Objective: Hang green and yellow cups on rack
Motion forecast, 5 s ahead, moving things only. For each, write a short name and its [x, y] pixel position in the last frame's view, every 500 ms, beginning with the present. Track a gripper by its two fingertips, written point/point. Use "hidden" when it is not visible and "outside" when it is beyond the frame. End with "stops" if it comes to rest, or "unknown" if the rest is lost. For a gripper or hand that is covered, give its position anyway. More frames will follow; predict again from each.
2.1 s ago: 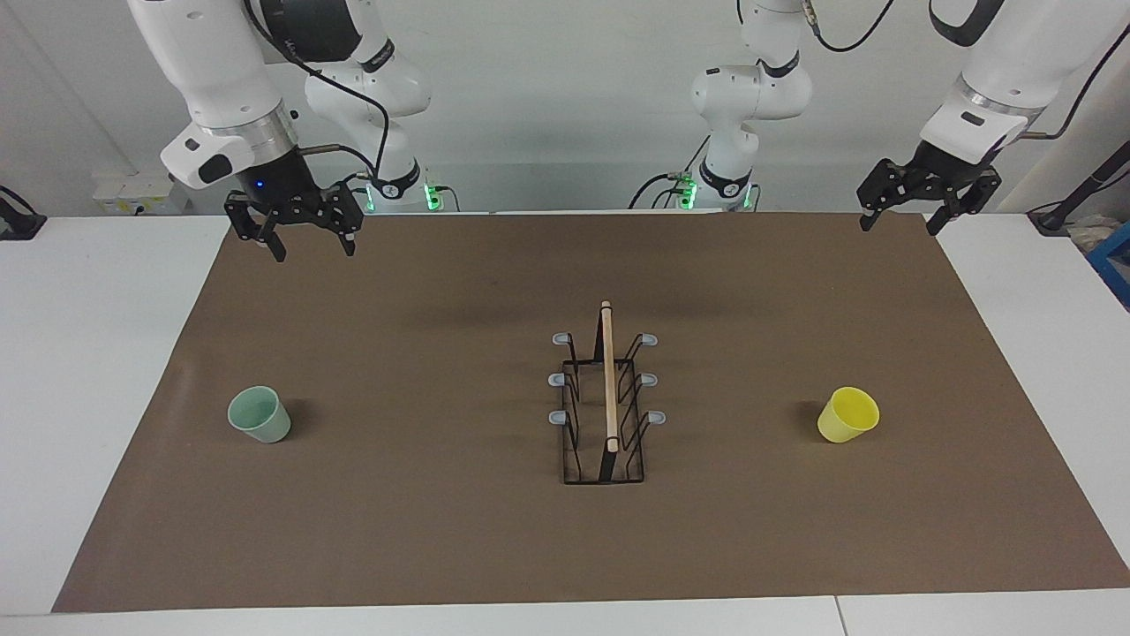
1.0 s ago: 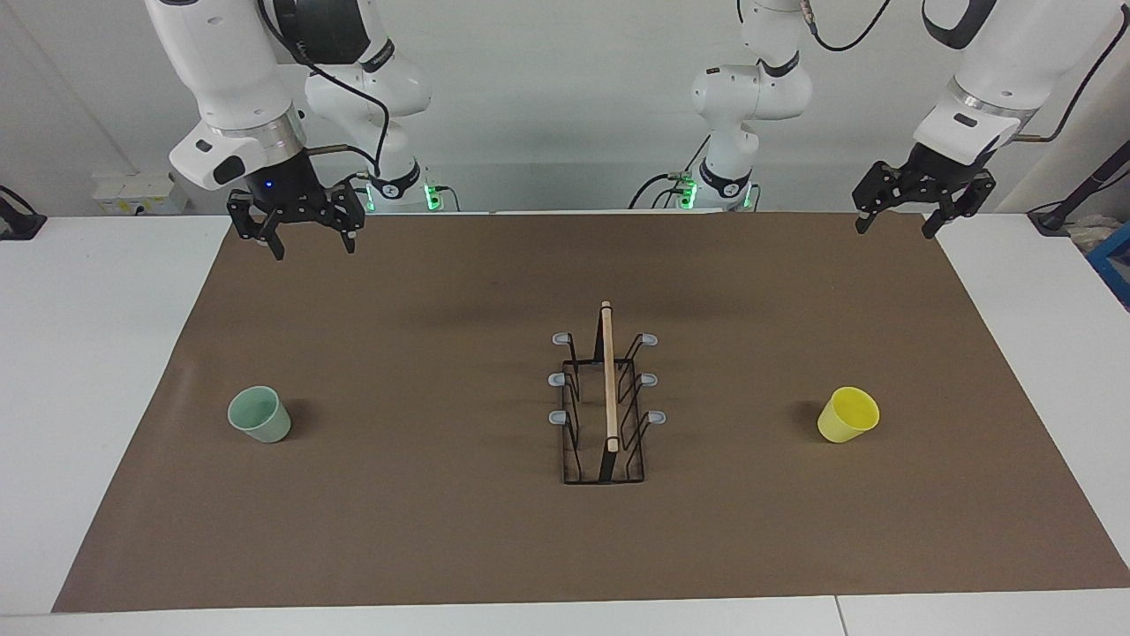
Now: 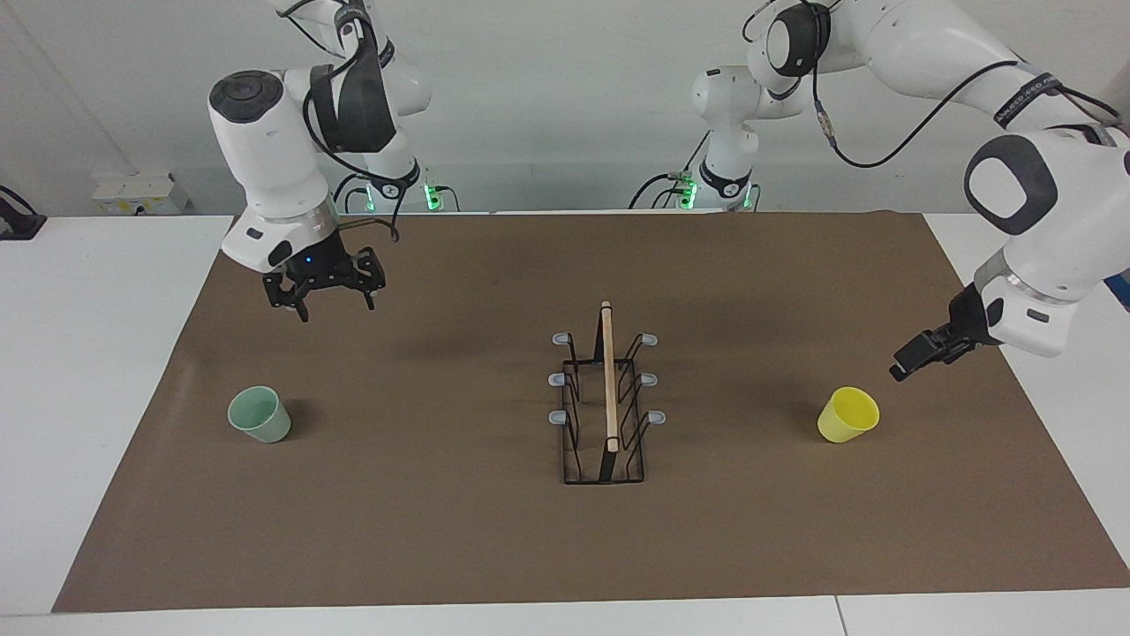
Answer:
yellow cup: [847, 413] [847, 413] [847, 413] [847, 413] [847, 413] [847, 413] [844, 417] [844, 422] [839, 426] [814, 411] [784, 387]
robot's left gripper: [900, 376]/[943, 360] [908, 441]/[928, 408] [921, 462]/[908, 416] [902, 455]/[881, 407] [898, 441]/[869, 396] [874, 439]/[840, 397] [858, 450]/[821, 409] [846, 452]/[818, 423] [847, 461]/[818, 431] [819, 455]/[801, 425] [795, 419]/[792, 393]
robot's right gripper: [307, 320]/[368, 309] [290, 334]/[346, 308] [264, 335]/[312, 304] [294, 362]/[321, 323] [304, 394]/[316, 353] [326, 420]/[324, 377] [319, 429]/[313, 387] [300, 431]/[295, 391] [281, 438]/[276, 399] [274, 444]/[266, 407] [270, 445]/[262, 408]

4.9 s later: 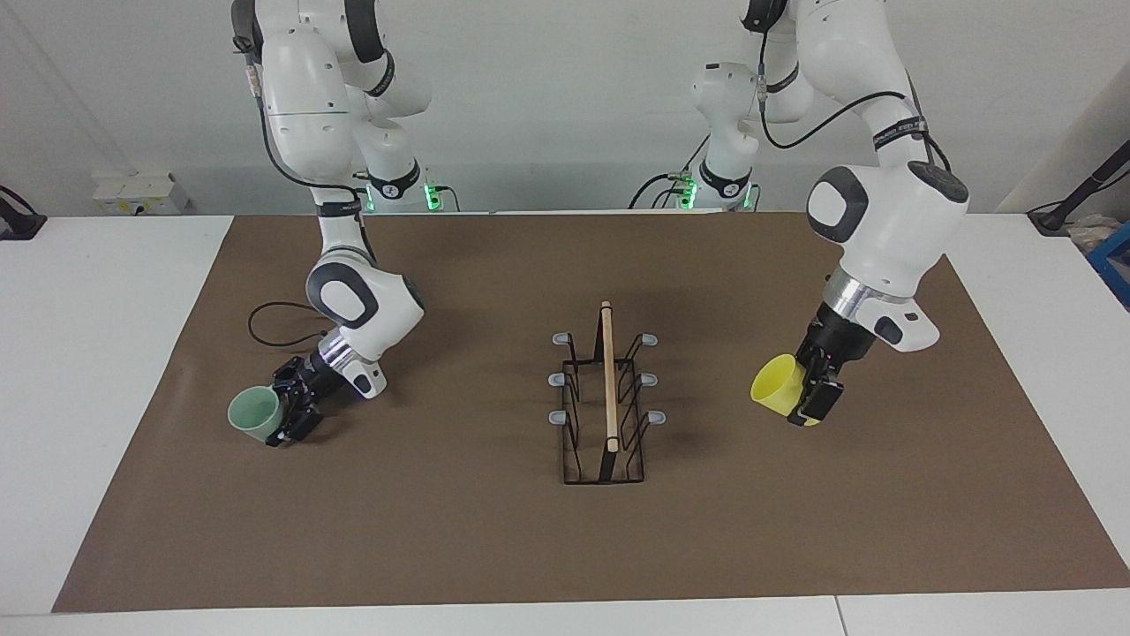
green cup: [260, 413] [255, 412] [259, 411] [279, 393] [319, 368] [388, 335] [453, 312] [468, 305] [471, 302] [480, 312] [532, 319]
yellow cup: [786, 389] [764, 368] [726, 352] [701, 333] [679, 331] [656, 340] [644, 354] stops
robot's left gripper: [797, 423]/[794, 397] [754, 396]/[766, 371] [732, 378]/[747, 354] [694, 356]/[719, 335] [674, 357]/[700, 338] [658, 358]/[685, 340] [644, 351]/[678, 325] [680, 352]/[723, 326] [774, 360]/[826, 342] [862, 341]/[915, 329] [886, 323]/[940, 315]
robot's right gripper: [270, 445]/[262, 408] [262, 443]/[256, 418] [267, 444]/[260, 419] [295, 421]/[298, 394] [328, 392]/[342, 366] [388, 356]/[411, 330] [449, 338]/[476, 308] [466, 335]/[497, 303] [472, 330]/[497, 292] [484, 338]/[507, 301] [541, 342]/[564, 307]

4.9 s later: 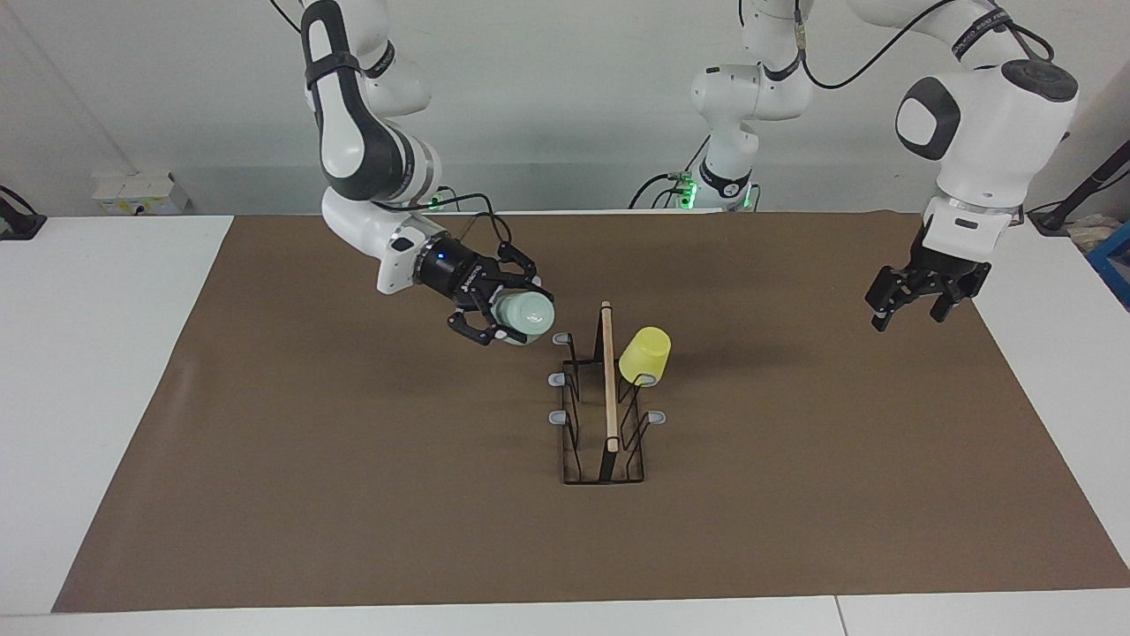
green cup: [524, 314] [556, 333] [574, 340] [576, 348] [573, 348] [570, 348] stops
robot's left gripper: [882, 327]/[936, 318] [896, 314]/[952, 308] [892, 312]/[948, 307] [884, 282]/[942, 281] [878, 264]/[937, 266] stops
robot's right gripper: [528, 339]/[551, 303] [559, 358]/[582, 324] [577, 363]/[600, 331] [579, 371]/[601, 341] [577, 371]/[599, 341] [565, 375]/[595, 336] [570, 356]/[606, 317] [571, 351]/[608, 313] [549, 344]/[590, 310] [537, 346]/[575, 315] [498, 371]/[531, 342]

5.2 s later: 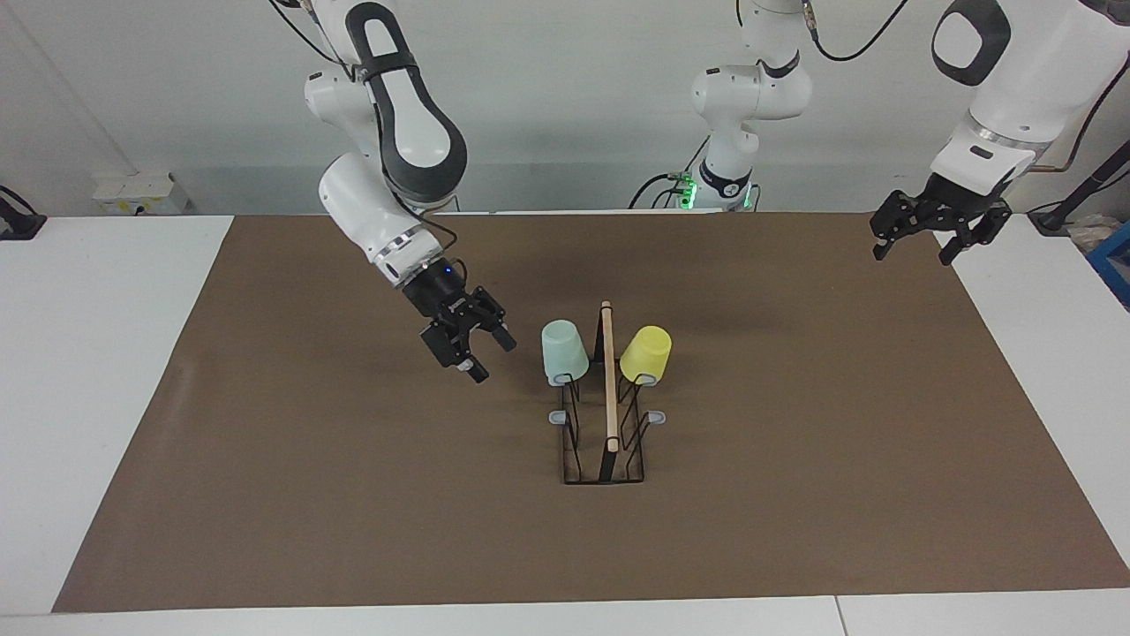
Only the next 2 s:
robot's left gripper: [882, 255]/[943, 259] [884, 251]/[945, 255] [860, 240]/[922, 247] stops
robot's right gripper: [487, 377]/[513, 349] [404, 373]/[413, 331] [341, 335]/[364, 285] [314, 300]/[356, 258] [330, 281]/[382, 251]

